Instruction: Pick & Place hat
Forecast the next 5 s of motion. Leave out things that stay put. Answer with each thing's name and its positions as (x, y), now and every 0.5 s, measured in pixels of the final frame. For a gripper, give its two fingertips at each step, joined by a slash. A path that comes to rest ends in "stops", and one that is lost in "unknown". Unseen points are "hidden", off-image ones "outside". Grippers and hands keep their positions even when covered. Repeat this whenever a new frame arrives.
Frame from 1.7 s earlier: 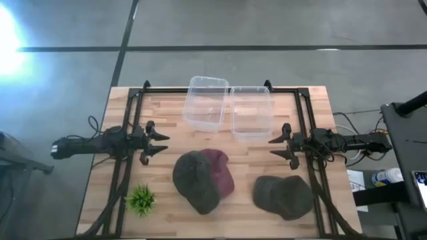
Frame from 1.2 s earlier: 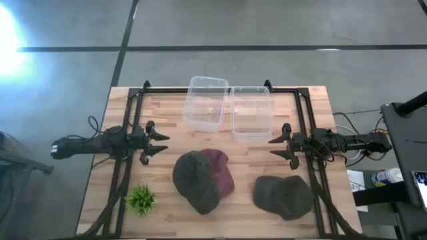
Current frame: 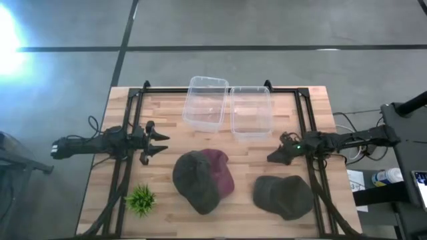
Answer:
black baseball cap: (284, 197) (284, 197) (284, 197) (284, 196) (284, 195) (285, 195) (284, 196) (281, 195) (278, 193) (274, 192) (265, 182)
dark grey baseball cap: (196, 181) (196, 181) (196, 181) (197, 182) (198, 183) (208, 188) (202, 190) (195, 189) (196, 188) stops
maroon baseball cap: (209, 173) (209, 173) (209, 173) (210, 174) (211, 174) (222, 182) (216, 184) (209, 181) (211, 180) stops
robot's left gripper: (170, 140)/(169, 147) (169, 139)/(167, 142) (161, 120)/(157, 120) (189, 143)/(189, 147) (218, 172)/(221, 174) (248, 189)/(252, 190) (229, 179)/(235, 182) (248, 178)/(254, 179) (248, 182)/(254, 183) (249, 179)/(255, 180) (251, 178)/(252, 179)
robot's right gripper: (266, 159)/(267, 161) (273, 175)/(279, 176) (278, 195)/(284, 193) (277, 205)/(284, 203) (275, 201)/(281, 199) (274, 201)/(279, 197) (274, 202)/(279, 197) (271, 201)/(276, 197) (268, 199)/(273, 195) (260, 195)/(265, 191) (259, 197)/(261, 192)

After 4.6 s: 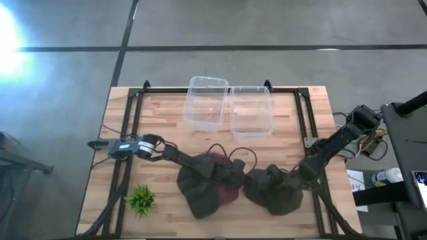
black baseball cap: (274, 191) (263, 180) (257, 161) (253, 141) (248, 120) (248, 115) stops
dark grey baseball cap: (198, 187) (197, 186) (197, 185) (197, 185) (197, 185) (197, 185) (197, 185) (198, 188) (202, 186) (234, 119) (245, 114)
robot's left gripper: (251, 180)/(256, 181) (251, 175)/(252, 175) (242, 117)/(242, 117) (231, 106)/(231, 106) (238, 112)/(243, 113) (205, 170)/(207, 179) (181, 172)/(182, 181) (183, 185)/(184, 193) (188, 186)/(189, 195) (174, 149)/(177, 158) (174, 141)/(179, 148)
robot's right gripper: (258, 194)/(263, 190) (262, 197)/(263, 193) (277, 179)/(278, 173) (274, 174)/(278, 170) (268, 182)/(271, 178) (248, 204)/(251, 200) (218, 219)/(223, 217) (197, 211)/(202, 210) (209, 202)/(209, 202) (242, 143)/(242, 143) (264, 113)/(264, 113)

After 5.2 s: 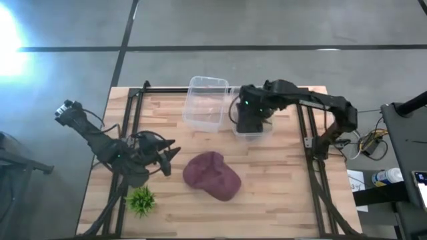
maroon baseball cap: (212, 175) (212, 175) (212, 175) (212, 175) (212, 175) (212, 176) (213, 178) (210, 176) (209, 169) (214, 119) (219, 96)
robot's left gripper: (175, 141)/(180, 147) (177, 148)/(182, 152) (184, 152)/(188, 156) (187, 155)/(190, 160) (190, 164)/(194, 168) (196, 170)/(199, 174) (197, 176)/(201, 181) (200, 179)/(203, 184) (203, 169)/(205, 174) (182, 131)/(184, 137) (186, 135)/(188, 142)
robot's right gripper: (258, 116)/(258, 116) (252, 122)/(254, 121) (252, 116)/(260, 113) (247, 175)/(256, 172) (230, 190)/(237, 191) (236, 197)/(244, 197) (228, 188)/(234, 188) (216, 183)/(221, 182) (217, 173)/(217, 173) (222, 123)/(222, 123) (222, 97)/(222, 97)

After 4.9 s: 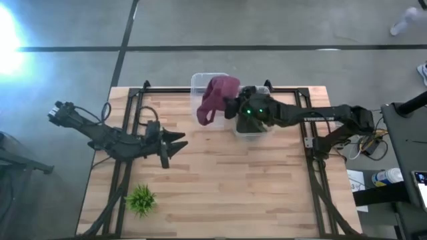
maroon baseball cap: (218, 98) (222, 86) (211, 102) stops
robot's left gripper: (184, 134)/(187, 140) (186, 133)/(189, 139) (185, 132)/(189, 138) (186, 135)/(189, 141) (192, 159)/(190, 166) (197, 137)/(195, 143) (189, 128)/(187, 133) (184, 130)/(183, 133) (174, 139)/(171, 147) (168, 145)/(165, 153) (169, 136)/(168, 144)
robot's right gripper: (223, 99)/(223, 99) (229, 91)/(229, 91) (211, 102)/(213, 101) (214, 107)/(220, 102) (251, 137)/(254, 131) (271, 136)/(270, 130) (275, 137)/(274, 129) (267, 144)/(267, 137) stops

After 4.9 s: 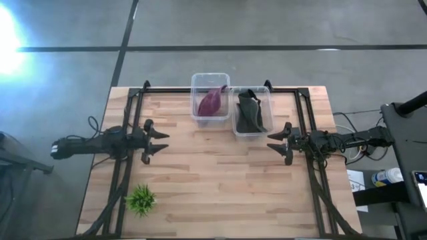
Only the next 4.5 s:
robot's right gripper: (267, 144)/(267, 137) (266, 144)/(267, 137) (267, 146)/(267, 138) (273, 154)/(270, 145) stops

